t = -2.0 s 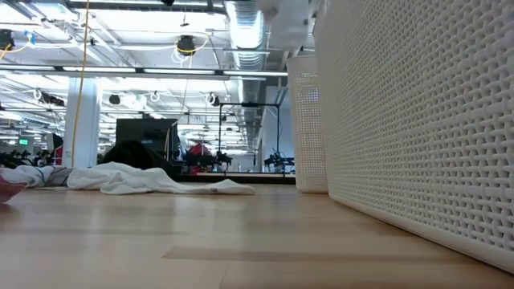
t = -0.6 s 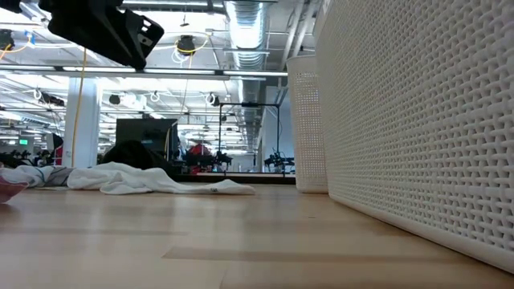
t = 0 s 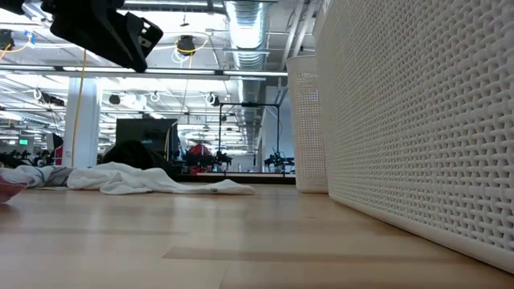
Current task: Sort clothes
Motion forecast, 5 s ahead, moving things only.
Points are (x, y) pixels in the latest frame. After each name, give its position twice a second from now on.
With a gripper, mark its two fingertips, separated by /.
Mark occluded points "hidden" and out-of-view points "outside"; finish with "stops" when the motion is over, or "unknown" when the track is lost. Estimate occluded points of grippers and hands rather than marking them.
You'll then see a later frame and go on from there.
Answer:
long white sock with tag: (170, 181) (170, 181) (170, 181) (170, 181) (170, 181) (170, 181) (170, 181) (171, 176) (194, 86) (207, 27) (212, 18)
robot's left gripper: (141, 68)/(130, 65) (142, 69)/(131, 66) (140, 71)/(129, 68) (159, 92)/(153, 92) (160, 127)/(146, 127) (159, 173)/(146, 177) (160, 180)/(153, 181) (159, 178)/(159, 178) (202, 65)/(202, 65) outside outside
robot's right gripper: (359, 79)/(360, 79) (361, 103)/(361, 103) (361, 102)/(370, 102) (342, 44)/(348, 51) outside/(353, 1) outside outside outside outside outside outside

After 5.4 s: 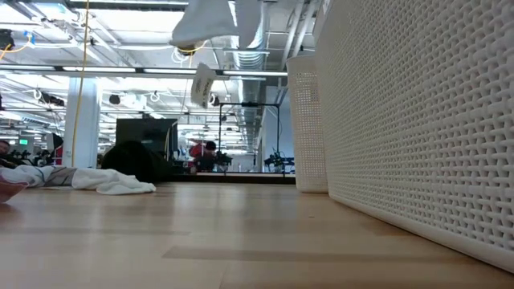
long white sock with tag: (215, 19) (238, 18) hidden hidden hidden hidden hidden hidden hidden hidden hidden
robot's left gripper: outside outside outside (178, 27)/(157, 16) (157, 46)/(129, 34) (140, 64)/(108, 52) (140, 66)/(108, 55) (140, 66)/(108, 55) (137, 69)/(106, 58) (131, 76)/(99, 66) (110, 90)/(78, 80)
robot's right gripper: outside outside outside (345, 17)/(345, 17) (357, 60)/(357, 60) (369, 88)/(369, 88) (380, 99)/(382, 99) (378, 100)/(386, 99) (368, 89)/(378, 89) (354, 53)/(360, 57) outside/(345, 12)

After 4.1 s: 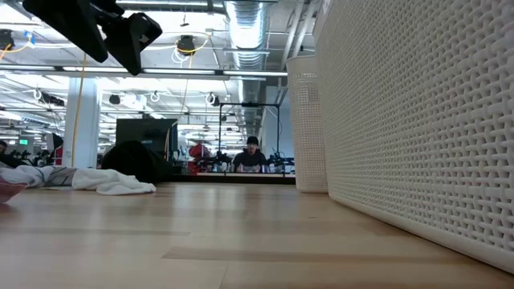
pink shirt: (6, 189) (6, 189) (6, 189) (6, 189) (6, 189) (6, 189) (6, 189) (6, 189) (6, 189) (6, 188) (21, 179)
robot's left gripper: (135, 72)/(103, 61) (129, 78)/(97, 68) (100, 88)/(64, 74) (8, 65)/outside (1, 64)/outside outside outside outside outside outside outside
robot's right gripper: (365, 81)/(374, 82) (350, 44)/(354, 49) outside/(344, 3) outside outside outside outside outside outside outside outside

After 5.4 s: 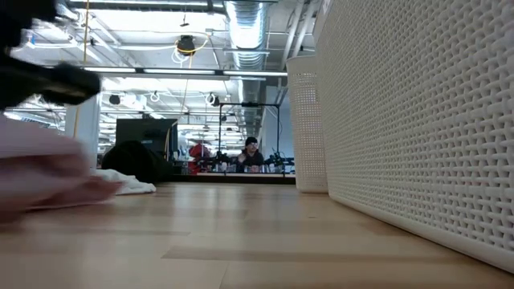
white sock with tag: (112, 182) (108, 181) hidden (98, 179) stops
pink shirt: (36, 170) (90, 130) (76, 104) (65, 92) (61, 89) (60, 87) (57, 88) (53, 89) (49, 90) (47, 89) (52, 99)
white woven basket: (323, 125) (323, 125) (323, 125) (323, 125) (323, 125) (323, 125) (323, 125) (323, 125) (319, 125) (309, 125) (308, 125)
robot's left gripper: outside (129, 98)/(116, 99) (140, 38)/(131, 38) (104, 50)/(92, 47) (91, 62)/(78, 59) (95, 55)/(82, 53) (90, 55)/(77, 52) (66, 55)/(49, 50) (71, 57)/(55, 53) (78, 52)/(63, 48) (76, 43)/(60, 38)
robot's right gripper: outside outside outside outside (156, 12)/(178, 39) outside outside/(127, 20) (119, 71)/(144, 88) (101, 119)/(127, 133) (79, 148)/(106, 158) (88, 160)/(114, 167)

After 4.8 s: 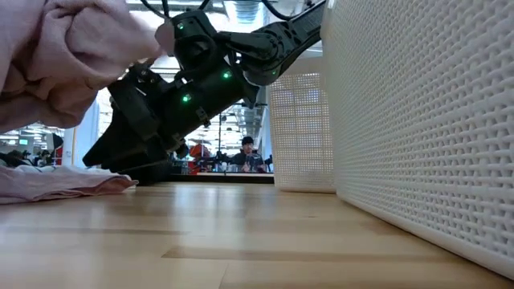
white sock with tag: (95, 179) (95, 179) (95, 179) (98, 180) (103, 180) (106, 180) (129, 162) (148, 145) (155, 135) (171, 96) (189, 50)
pink shirt: (51, 87) (54, 117) (61, 150) (66, 164) (69, 170) (71, 171) (76, 132) (80, 97) (80, 83) (83, 60) (86, 35)
robot's left gripper: (78, 46)/(62, 40) (58, 50)/(40, 44) (72, 134)/(49, 135) (89, 150)/(44, 155) (68, 198)/(33, 191) (54, 196)/(40, 193) (100, 142)/(86, 135) (141, 62)/(131, 57) (141, 50)/(131, 44) (149, 10)/(139, 2) outside
robot's right gripper: (85, 164)/(112, 172) (109, 131)/(133, 140) (135, 46)/(156, 62) (134, 23)/(156, 44) (134, 24)/(156, 45) (136, 26)/(157, 46) (145, 34)/(164, 53) outside/(200, 10) (220, 25)/(233, 39) (189, 42)/(207, 54) (167, 21)/(187, 36)

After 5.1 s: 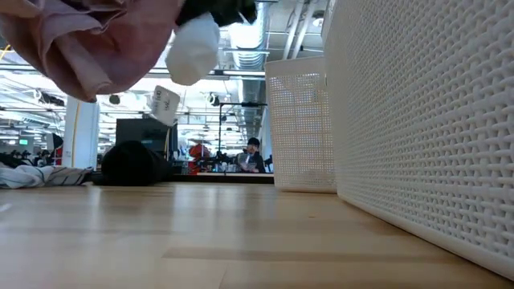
white sock with tag: (194, 45) (215, 83) (219, 118) (203, 163) (198, 175) stops
pink shirt: (88, 32) (72, 35) (66, 37) (70, 41) (90, 34) (115, 24) (150, 14) (226, 9) (303, 4) hidden hidden
robot's right gripper: (176, 32)/(190, 41) (226, 84)/(226, 84) (198, 78)/(199, 79) (181, 73)/(200, 85) outside outside outside outside outside outside outside

